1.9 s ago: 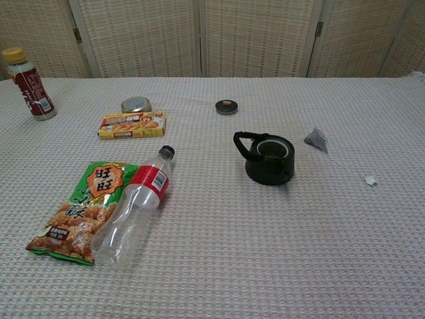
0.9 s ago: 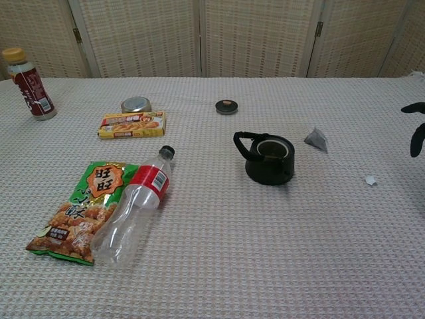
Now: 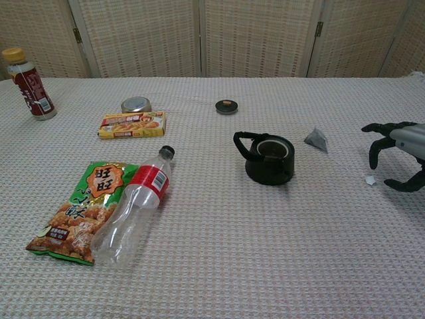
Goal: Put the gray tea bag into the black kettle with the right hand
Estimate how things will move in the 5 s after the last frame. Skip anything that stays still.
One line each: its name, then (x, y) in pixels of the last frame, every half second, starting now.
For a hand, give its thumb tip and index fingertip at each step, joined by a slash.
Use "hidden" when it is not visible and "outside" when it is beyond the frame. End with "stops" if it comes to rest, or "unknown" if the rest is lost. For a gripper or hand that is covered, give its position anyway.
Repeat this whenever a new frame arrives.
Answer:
gray pyramid tea bag: (317, 140) (317, 140) (317, 140) (317, 140) (317, 140) (319, 142) (325, 155) (318, 165) (303, 154) (285, 138) (281, 134)
right five-fingered robot hand: (385, 181)/(373, 168) (375, 185)/(365, 171) (375, 187)/(364, 174) (371, 184)/(367, 177) (370, 172)/(366, 166) (372, 145)/(368, 139) (368, 109)/(365, 103) (351, 73)/(349, 67) (324, 60)/(322, 54) (302, 63)/(300, 57) (283, 75)/(281, 69)

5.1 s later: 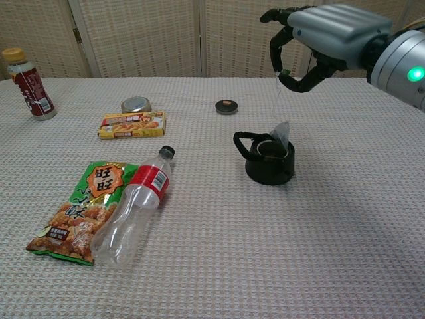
gray pyramid tea bag: (281, 134) (277, 135) (270, 146) (274, 149) (274, 149) (274, 149) (274, 149) (274, 149) (273, 151) (272, 156) (271, 156)
right five-fingered robot hand: (280, 77)/(278, 71) (259, 68)/(257, 62) (264, 77)/(262, 71) (311, 128)/(308, 122) (361, 201)/(315, 149) (367, 149)/(320, 108) (338, 121)/(300, 106) (313, 142)/(281, 135) (302, 156)/(272, 149) (301, 162)/(272, 155) (303, 146)/(271, 139)

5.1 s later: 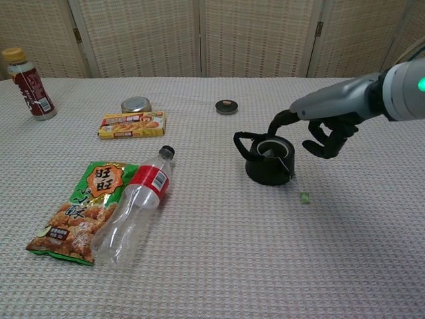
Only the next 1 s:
right five-fingered robot hand: (303, 143)/(270, 136) (392, 117)/(344, 81) outside

